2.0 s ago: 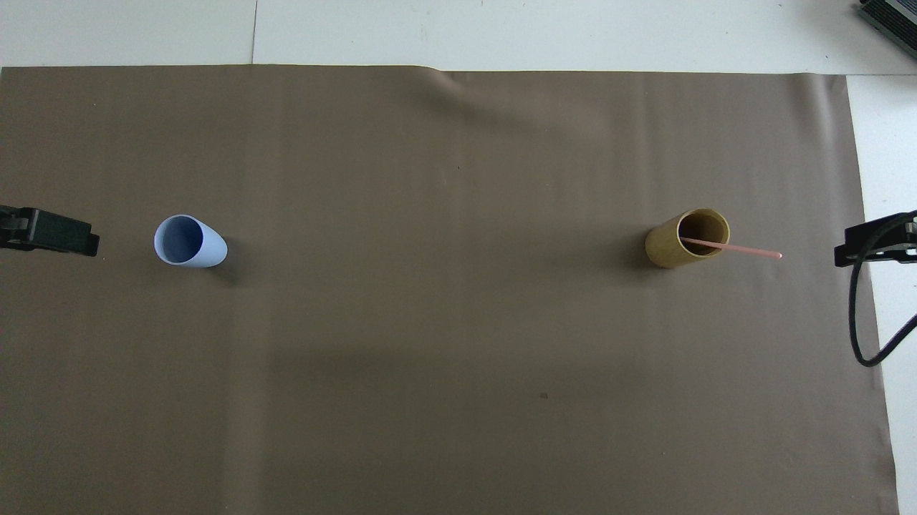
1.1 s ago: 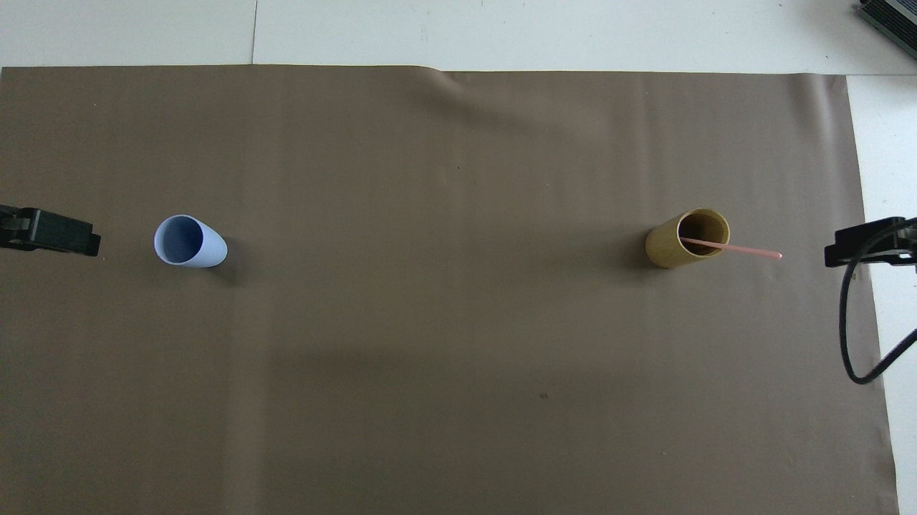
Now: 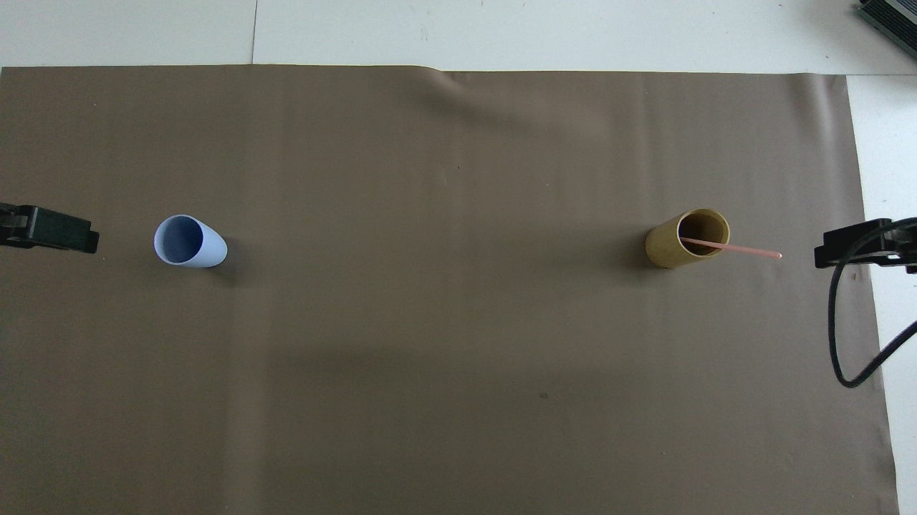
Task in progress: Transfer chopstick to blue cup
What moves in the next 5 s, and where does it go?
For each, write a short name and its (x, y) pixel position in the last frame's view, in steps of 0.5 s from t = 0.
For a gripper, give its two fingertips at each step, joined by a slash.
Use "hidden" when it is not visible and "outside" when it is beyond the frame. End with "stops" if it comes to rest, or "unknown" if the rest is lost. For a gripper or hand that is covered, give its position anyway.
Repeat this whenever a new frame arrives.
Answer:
blue cup: (191, 242) (191, 242) (191, 242) (191, 242) (191, 242) (191, 242) (191, 242) (191, 242) (191, 242) (192, 242) (245, 252)
robot's left gripper: (85, 240)/outside (85, 240)/outside (85, 240)/outside (83, 226)/outside (88, 219)/(8, 215) (123, 222)/(57, 219) (163, 230)/(106, 227) (185, 235)/(140, 235) (174, 237)/(150, 236) (170, 242)/(167, 242) (230, 247)/(227, 247)

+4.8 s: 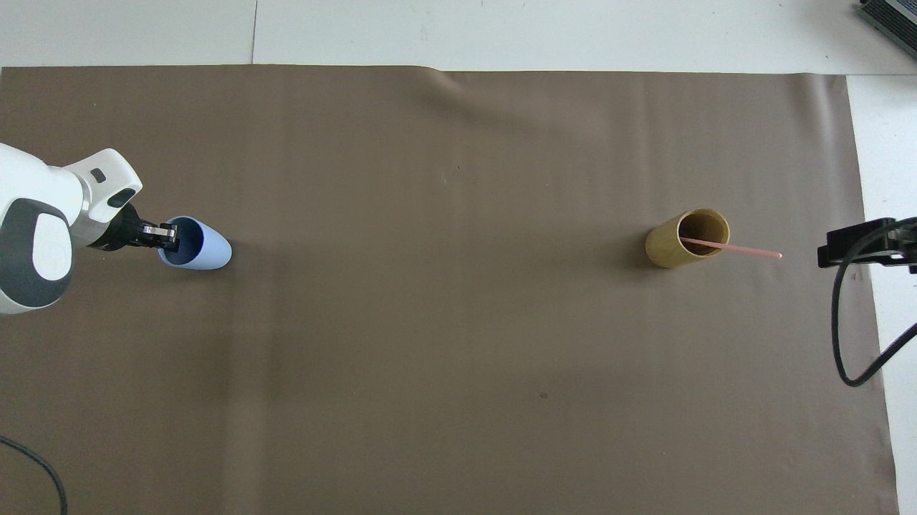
blue cup: (195, 243) (348, 270) (438, 315) (466, 332) (471, 335) (468, 338) stops
robot's left gripper: (194, 245)/(191, 244) (324, 270)/(322, 270) (417, 318)/(414, 318) (446, 334)/(443, 334) (457, 330)/(434, 333) (454, 310)/(397, 316) (317, 270)/(251, 268) (159, 227)/(81, 223) (97, 220)/(16, 215) (98, 255)/(15, 249) (96, 261)/(13, 253)
robot's right gripper: (911, 261)/(827, 255) (912, 261)/(827, 255) (912, 259)/(827, 253) (881, 220)/(802, 215) (838, 219)/(773, 237) (810, 239)/(768, 276) (790, 239)/(754, 277) (774, 253)/(757, 272) (766, 264)/(764, 266) (772, 263)/(770, 265) (789, 263)/(787, 265)

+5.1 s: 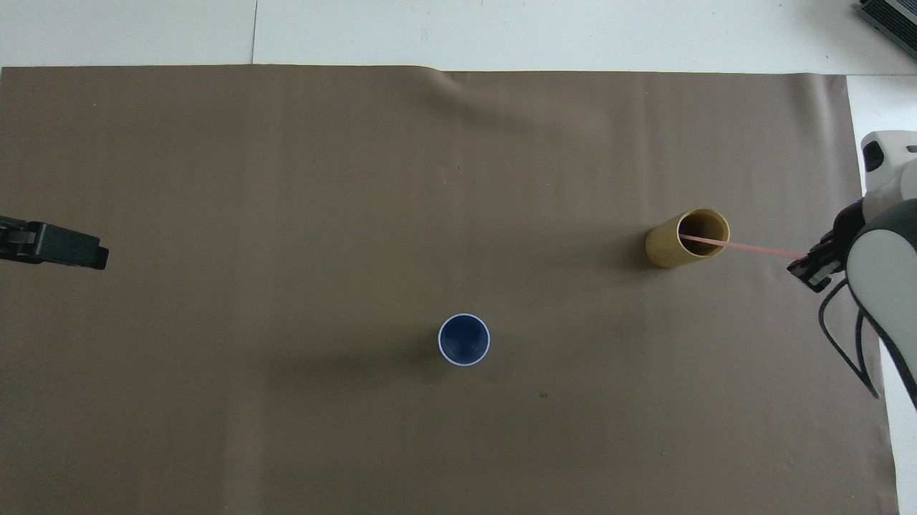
pink chopstick: (745, 248) (818, 268) (757, 280) (700, 294) (616, 330) (523, 368) (487, 372) (481, 369) stops
robot's right gripper: (798, 266)/(796, 268) (885, 294)/(883, 297) (871, 306)/(868, 309) (732, 332)/(729, 335) (636, 373)/(632, 376) (546, 405)/(542, 407) (505, 411)/(502, 413) (507, 398)/(503, 399) (514, 390)/(493, 398) (537, 374)/(474, 397) (623, 308)/(550, 322)

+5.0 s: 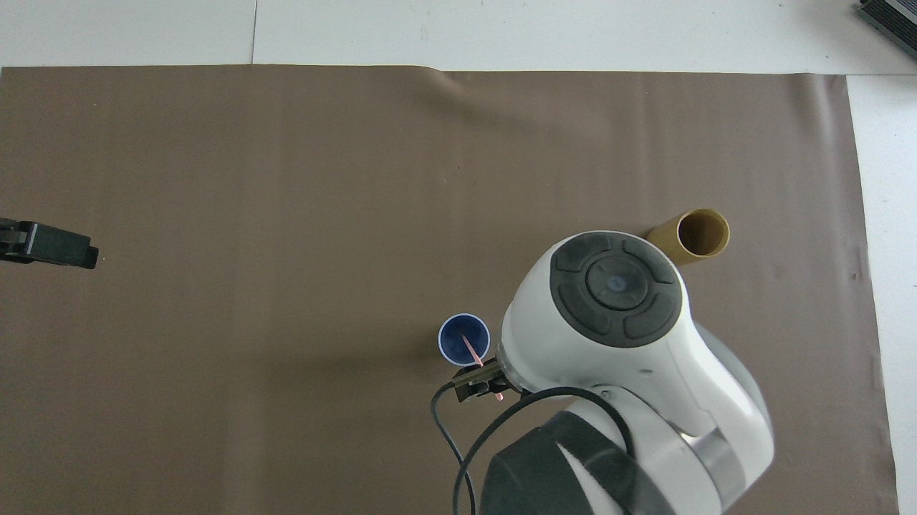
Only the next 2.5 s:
robot's right gripper: (619, 311)/(546, 325) (714, 254)/(630, 256) (822, 234)/(736, 221) (884, 259)/(799, 249) (898, 261)/(816, 247) (902, 260)/(820, 247)

